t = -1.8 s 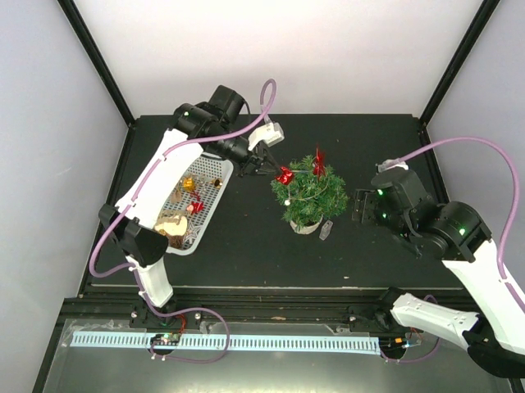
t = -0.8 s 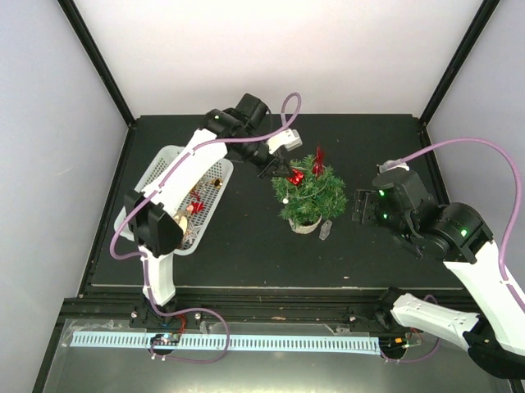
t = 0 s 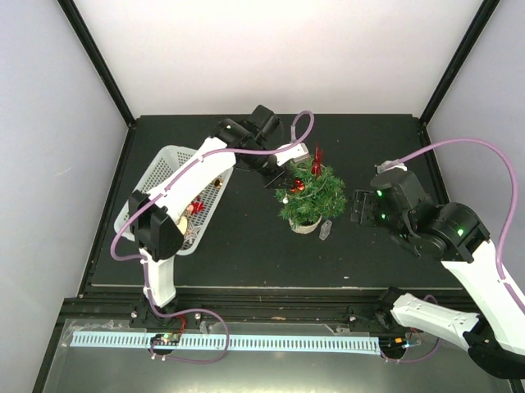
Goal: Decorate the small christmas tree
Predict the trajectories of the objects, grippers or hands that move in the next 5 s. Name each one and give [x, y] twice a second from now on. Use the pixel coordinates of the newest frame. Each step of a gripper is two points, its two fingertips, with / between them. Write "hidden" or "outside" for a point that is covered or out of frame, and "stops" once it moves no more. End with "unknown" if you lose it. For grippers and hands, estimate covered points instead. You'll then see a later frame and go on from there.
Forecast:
left gripper: [296, 179]/[290, 188] [256, 161]/[249, 168] [216, 143]/[209, 149] [196, 153]/[188, 157] [182, 172]/[175, 176] [186, 176]/[179, 180] [189, 180]/[183, 184] [191, 182]/[185, 186] stops
right gripper: [355, 194]/[351, 219] [354, 195]/[351, 220] [354, 197]/[350, 222] [353, 200]/[350, 225] [353, 203]/[350, 228] [352, 203]/[350, 228] [351, 203]/[348, 228] stops

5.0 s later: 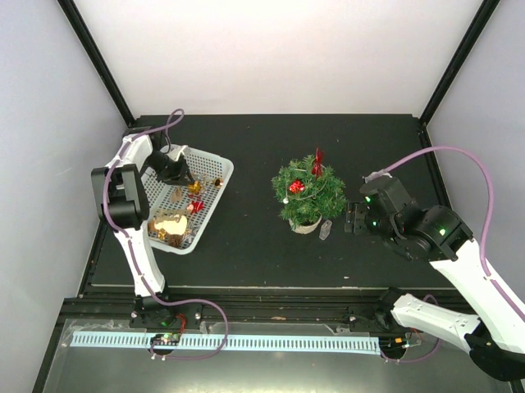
gold gift box ornament: [194, 187] [194, 186] [194, 186] [194, 186] [194, 186] [194, 186] [194, 186] [194, 186] [191, 182] [189, 171] [197, 158]
left gripper: [194, 181]/[189, 185] [194, 182]/[188, 185] [196, 182]/[188, 184] [198, 181]/[188, 182] [198, 177]/[188, 179] [198, 179]/[188, 180] [200, 182]/[190, 183] [199, 184]/[190, 184] [195, 179]/[188, 180] [191, 167]/[185, 172] [196, 154]/[192, 161]
right gripper: [347, 205]/[345, 230] [346, 204]/[344, 229] [346, 204]/[343, 229] [345, 204]/[343, 229] [343, 204]/[341, 229] [343, 204]/[340, 229] [344, 204]/[341, 229] [345, 205]/[342, 230] [349, 205]/[346, 230] [355, 213]/[356, 234] [350, 215]/[356, 229]

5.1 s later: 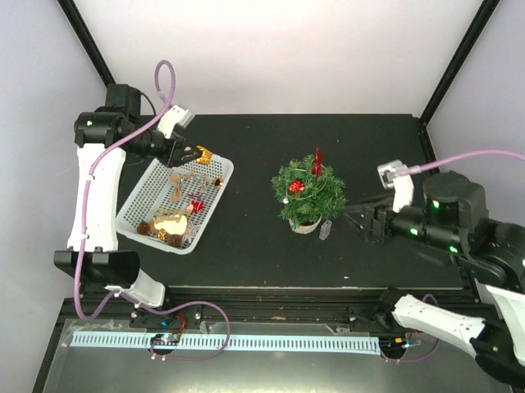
gold gift box ornament: [203, 155] [223, 166] [224, 175] [225, 176] [225, 176] [227, 176] [280, 178] [323, 192] [335, 185] [326, 188] [326, 189]
left gripper: [202, 151]/[198, 157] [221, 161]/[219, 169] [220, 170]/[219, 178] [221, 171]/[220, 178] [221, 171]/[220, 179] [223, 167]/[220, 182] [222, 160]/[225, 173] [221, 160]/[226, 172] [220, 163]/[226, 174] stops
right gripper: [345, 208]/[349, 221] [230, 193]/[241, 208] [233, 179]/[238, 191] [225, 173]/[219, 188] [226, 174]/[222, 184] [230, 174]/[226, 183] [285, 173]/[279, 185] [326, 192]/[321, 199] [338, 184]/[334, 192] [330, 186]/[326, 194] [329, 187]/[325, 195]

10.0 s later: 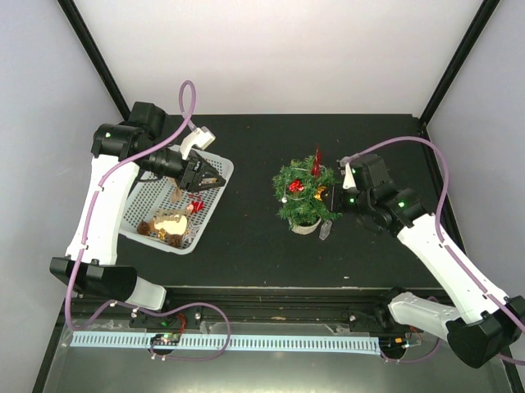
gold gift box ornament: [321, 193] [323, 192] [325, 193] [325, 193] [325, 193] [323, 195] [315, 202] [297, 209] [293, 211] stops
small potted christmas tree: [308, 193] [308, 193] [308, 193] [308, 193] [308, 193] [308, 194] [304, 199] [294, 203] stops
clear plastic battery box: [326, 230] [326, 230] [326, 230] [326, 230] [326, 230] [325, 230] [323, 232] [307, 250] [299, 252] stops
left gripper: [220, 173]/[226, 183] [220, 174]/[225, 185] [217, 180]/[222, 190] [217, 180]/[222, 190] [218, 181]/[223, 191] [217, 180]/[222, 190] [216, 179]/[220, 189] [214, 178]/[218, 188] [210, 176]/[214, 185] [182, 174]/[184, 183] [178, 174]/[172, 180]
right gripper: [325, 189]/[322, 198] [330, 186]/[328, 201] [347, 184]/[345, 203] [346, 190]/[344, 209] [345, 196]/[343, 215] [341, 201]/[339, 220] [331, 211]/[331, 229] [323, 224]/[326, 239] [321, 232]/[328, 247] [328, 222]/[334, 241] [331, 213]/[333, 226]

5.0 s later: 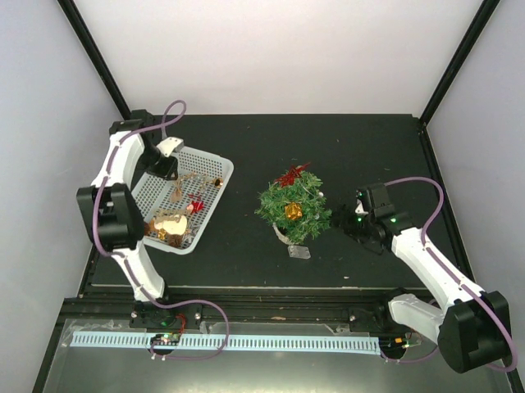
red berry sprig: [195, 196] [195, 196] [195, 196] [195, 196] [195, 196] [194, 189] [192, 175] [194, 161] [197, 166] [198, 175] [196, 181]
left gripper: [178, 174]/[172, 180] [188, 179]/[180, 183] [204, 194]/[196, 196] [204, 193]/[196, 196] [202, 194]/[197, 196] [198, 185]/[194, 187] [194, 170]/[190, 173] [195, 153]/[193, 157] [199, 155]/[197, 160] [201, 164]/[198, 169] [199, 170]/[198, 175]
right gripper: [331, 213]/[333, 226] [331, 216]/[334, 228] [331, 216]/[334, 228] [331, 216]/[334, 228] [331, 217]/[334, 229] [333, 212]/[337, 225] [338, 204]/[343, 216] [295, 160]/[299, 171] [218, 175]/[222, 183] [200, 184]/[205, 190] [196, 187]/[201, 194]

